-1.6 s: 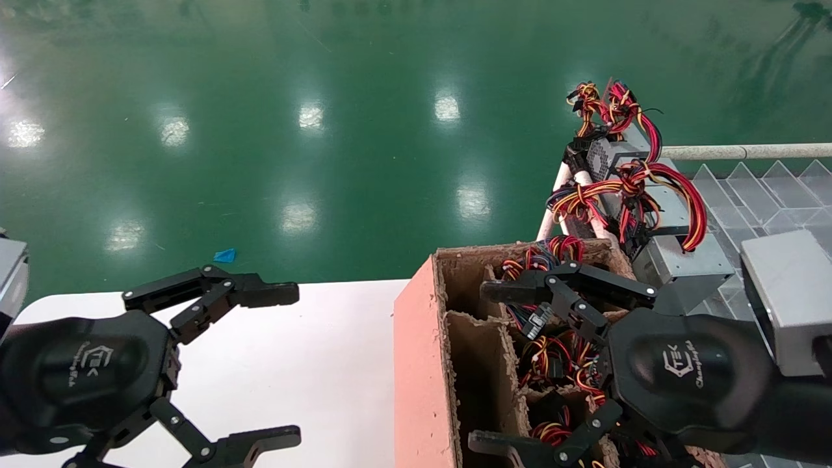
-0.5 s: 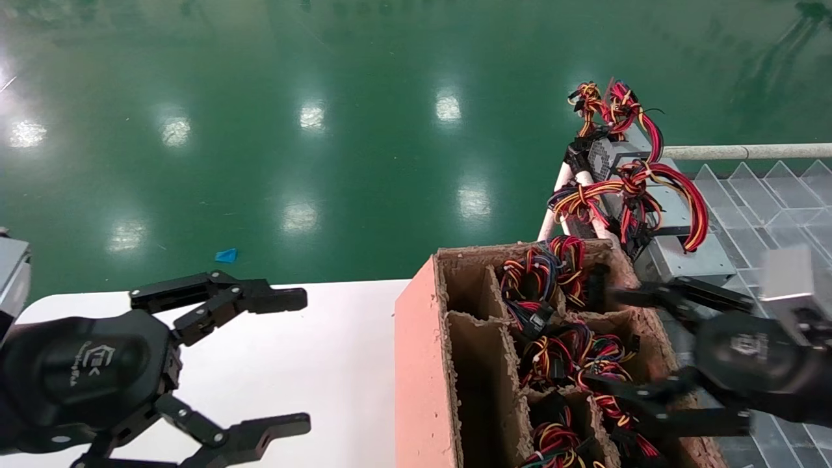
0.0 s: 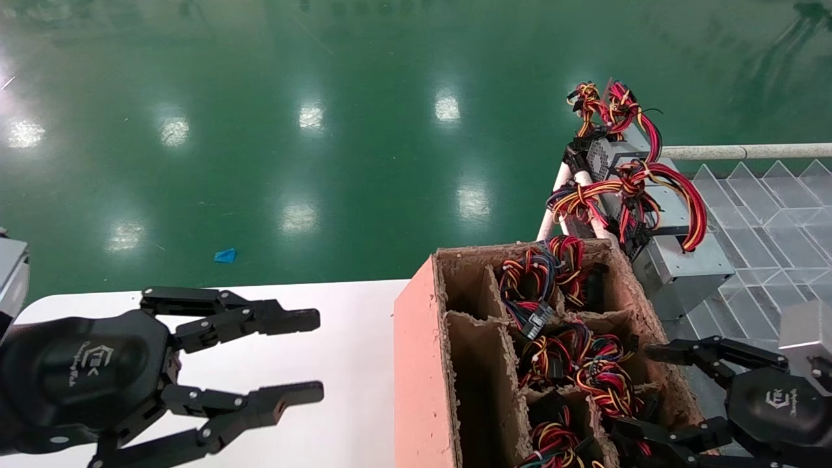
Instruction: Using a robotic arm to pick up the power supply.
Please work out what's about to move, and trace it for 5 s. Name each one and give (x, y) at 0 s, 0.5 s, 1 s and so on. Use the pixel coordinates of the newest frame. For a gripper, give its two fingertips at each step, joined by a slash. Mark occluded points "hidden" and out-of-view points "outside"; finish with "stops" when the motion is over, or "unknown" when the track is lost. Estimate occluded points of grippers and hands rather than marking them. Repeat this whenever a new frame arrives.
grey power supply with coloured cables: (634, 445) (634, 445) (632, 440) (627, 427) (636, 397) (670, 340) (716, 281) (770, 311) (777, 351) (755, 325) (726, 306)
robot's left gripper: (316, 399)/(315, 319) (323, 369)/(322, 343) (324, 359)/(324, 352) stops
robot's right gripper: (629, 423)/(647, 363) (617, 419)/(632, 377) (612, 402)/(619, 384) (613, 374)/(616, 366) (634, 308)/(637, 298) (729, 224)/(734, 209) outside outside outside outside (808, 212)/(815, 205)

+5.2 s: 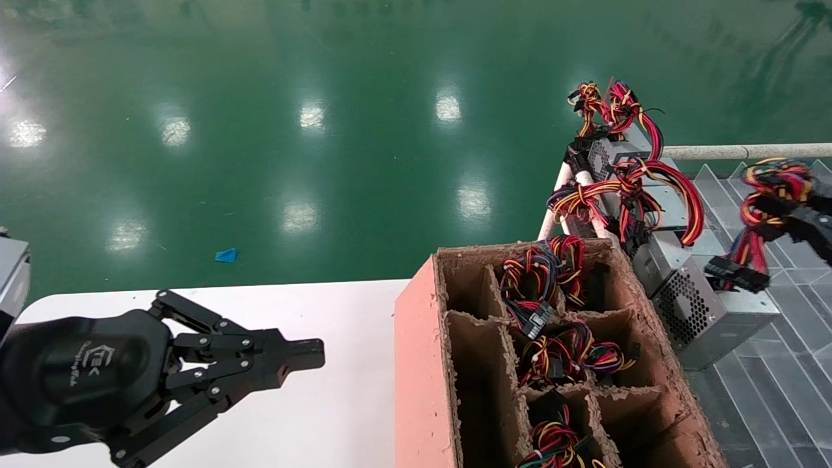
grey power supply with coloured cables: (714, 300) (703, 306) (700, 310) (700, 312) (694, 312) (688, 312) stops
robot's left gripper: (324, 359)/(324, 352) (324, 359)/(324, 352) (324, 359)/(324, 352) (324, 359)/(324, 352) (324, 359)/(324, 352) (324, 359)/(324, 352) (324, 359)/(324, 352) (324, 360)/(323, 352) (323, 375)/(321, 339) (312, 409)/(310, 312) (299, 433)/(299, 298)
robot's right gripper: (780, 214)/(786, 208) (747, 217)/(752, 211) (733, 234)/(738, 228) (726, 234)/(733, 225) (725, 226)/(744, 199) (724, 220)/(759, 160) (666, 259)/(695, 182) (604, 305)/(622, 218) (544, 369)/(554, 267) (496, 444)/(499, 321) (494, 448)/(496, 324)

